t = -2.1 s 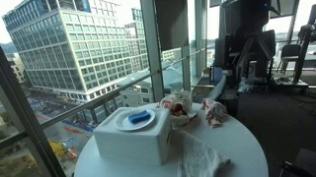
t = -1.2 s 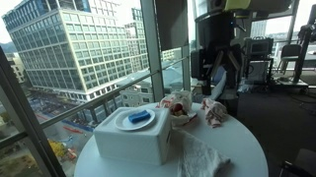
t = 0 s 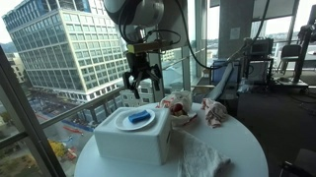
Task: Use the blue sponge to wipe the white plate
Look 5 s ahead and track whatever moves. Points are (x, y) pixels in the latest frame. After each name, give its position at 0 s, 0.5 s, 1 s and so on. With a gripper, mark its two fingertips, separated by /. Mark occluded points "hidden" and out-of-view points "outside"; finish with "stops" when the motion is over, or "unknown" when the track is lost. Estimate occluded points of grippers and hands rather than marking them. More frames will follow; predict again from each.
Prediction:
gripper: (158, 90)/(140, 98) (145, 87)/(134, 94) (140, 90)/(135, 96) (137, 97)/(139, 103) (136, 109)/(142, 114) (137, 111)/(143, 116) (138, 112)/(143, 118) (138, 115)/(143, 120) (135, 118)/(138, 121) (136, 119)/(136, 120) (134, 121)/(135, 122)

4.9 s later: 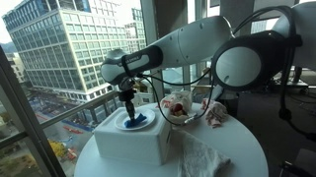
blue sponge: (135, 120) (139, 117) (144, 113) (131, 119) (135, 116) (139, 114) (133, 118) (140, 117) (136, 121) (143, 120) (149, 114)
gripper: (134, 120)/(135, 122) (136, 117)/(136, 119) (142, 112)/(142, 113) (127, 119)/(126, 120) (135, 114)/(134, 116) (139, 112)/(138, 114) (131, 118)/(130, 119) (139, 116)/(138, 117) (133, 122)/(132, 124) (143, 118)/(142, 120) (148, 113)/(147, 115)

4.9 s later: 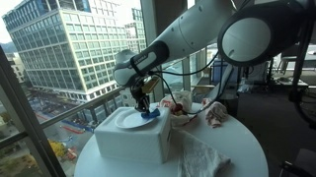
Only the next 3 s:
blue sponge: (151, 115) (144, 114) (134, 117) (129, 119) (133, 118) stops
gripper: (149, 114)/(148, 115) (144, 112)/(143, 114) (132, 115)/(131, 118) (127, 119)/(126, 121) (133, 117)/(133, 119) (133, 107)/(129, 114) (134, 85)/(125, 94)

